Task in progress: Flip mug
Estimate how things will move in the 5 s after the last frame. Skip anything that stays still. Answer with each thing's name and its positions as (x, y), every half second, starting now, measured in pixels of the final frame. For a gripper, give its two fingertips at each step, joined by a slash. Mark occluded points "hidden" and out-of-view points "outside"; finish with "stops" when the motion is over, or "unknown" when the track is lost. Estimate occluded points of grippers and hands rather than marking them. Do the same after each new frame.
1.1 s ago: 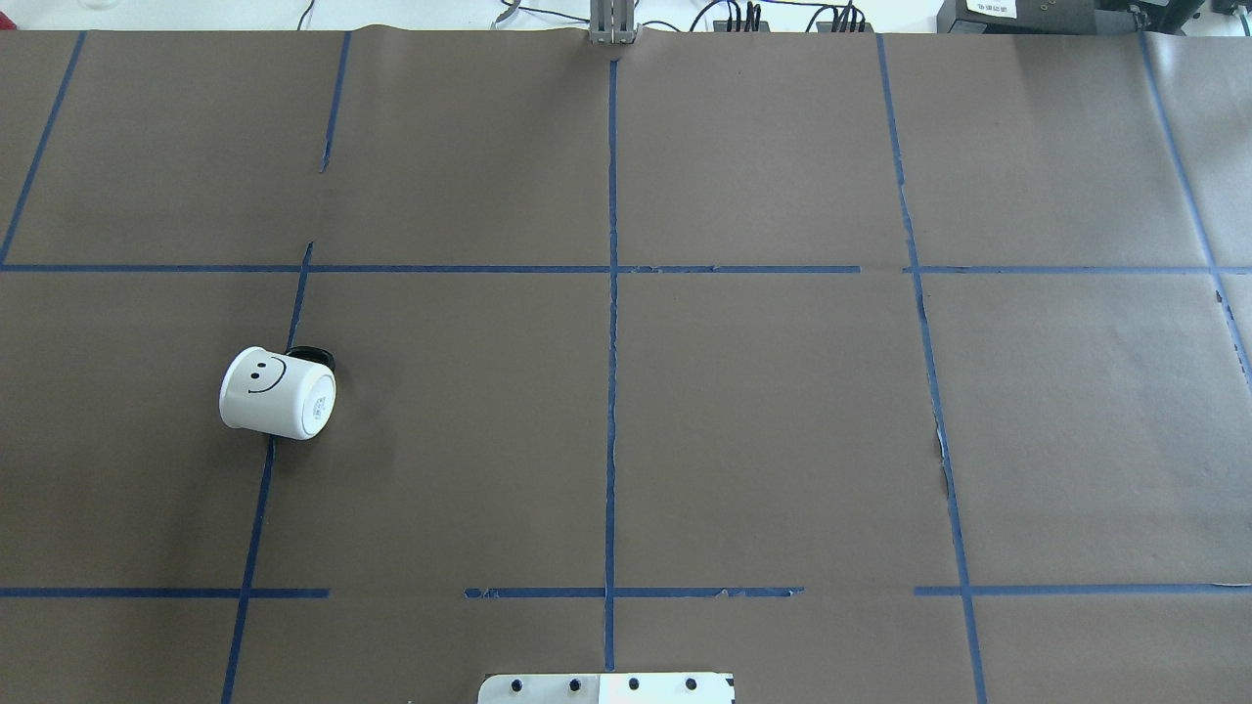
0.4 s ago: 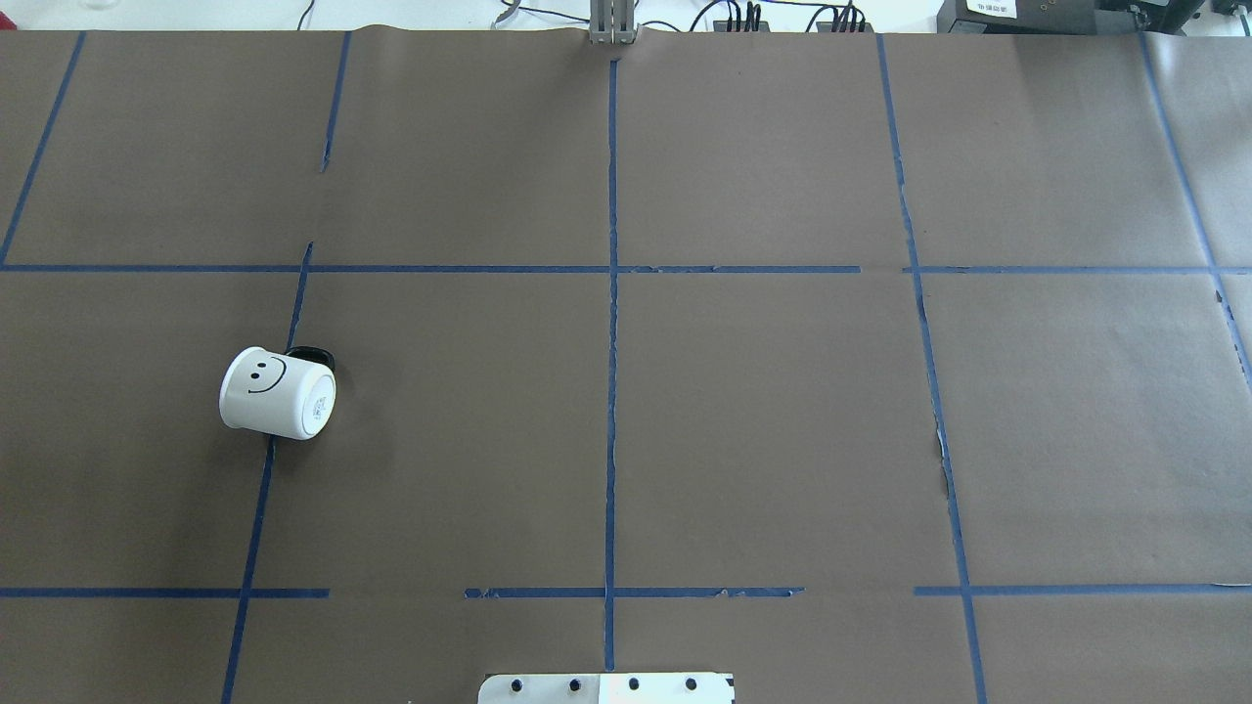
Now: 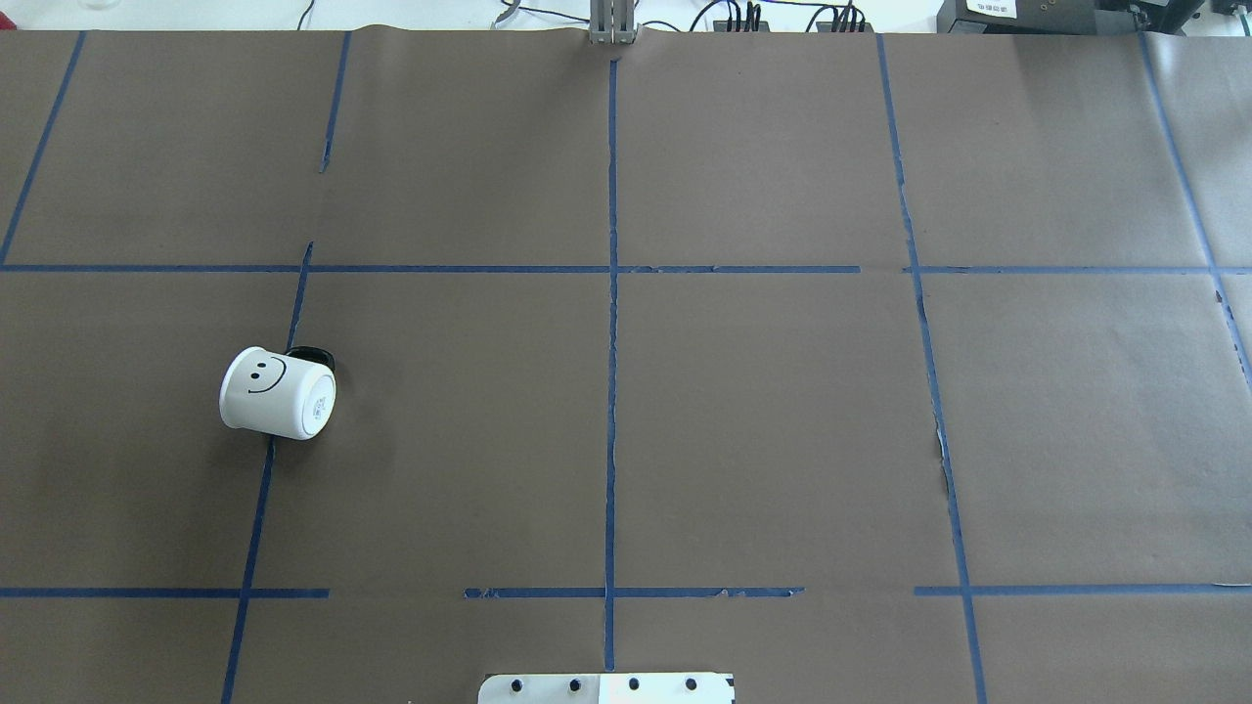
white smiley mug with black handle: (278, 393) (278, 393) (278, 393) (278, 393) (278, 393) (278, 393) (285, 399) (297, 408) (371, 382) (406, 349) (470, 328)
robot's left gripper: outside outside outside outside (70, 384)/(108, 380) (201, 359)/(219, 359) (254, 370)/(270, 372) (300, 419)/(305, 420) (374, 384)/(374, 383) (405, 347)/(407, 345) (496, 312)/(500, 310)

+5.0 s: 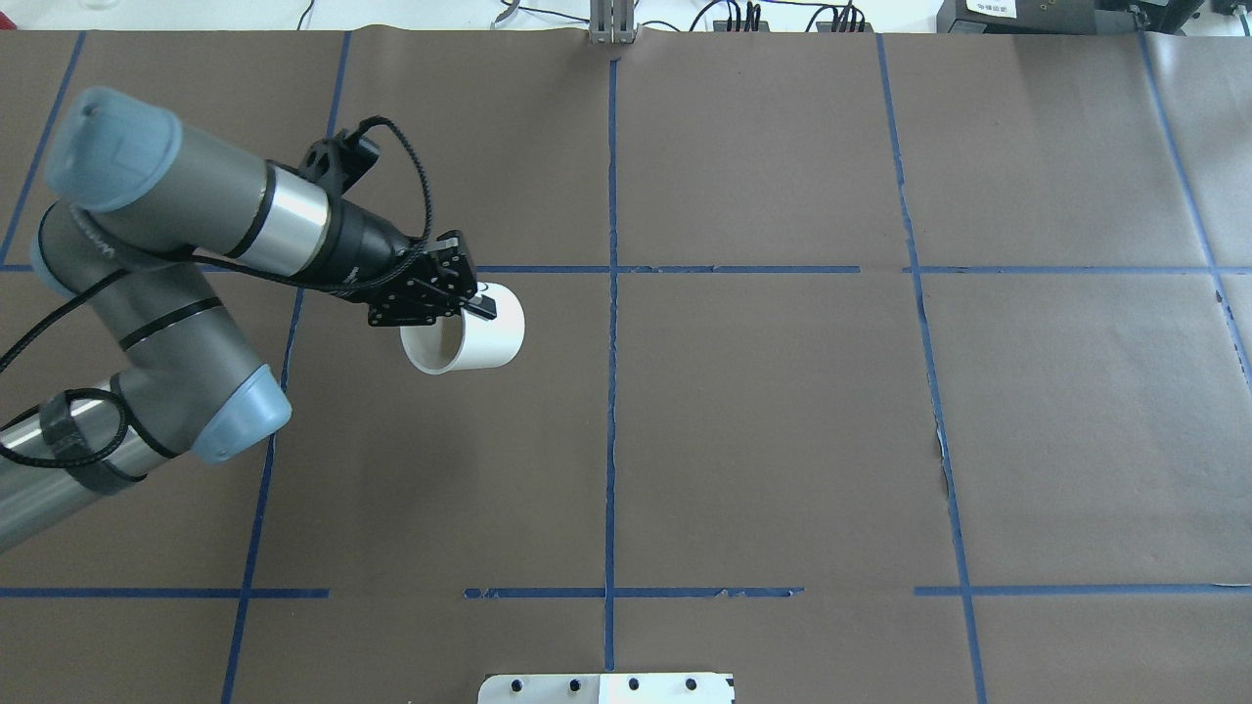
white smiley mug with black handle: (464, 329) (548, 331) (604, 352) (603, 368) stops
robot's left gripper: (488, 315)/(492, 313) (593, 311)/(598, 308) (635, 342)/(640, 339) (632, 368)/(637, 365) (605, 356)/(651, 336) (436, 278)/(518, 258) (86, 198)/(168, 216) outside outside outside outside

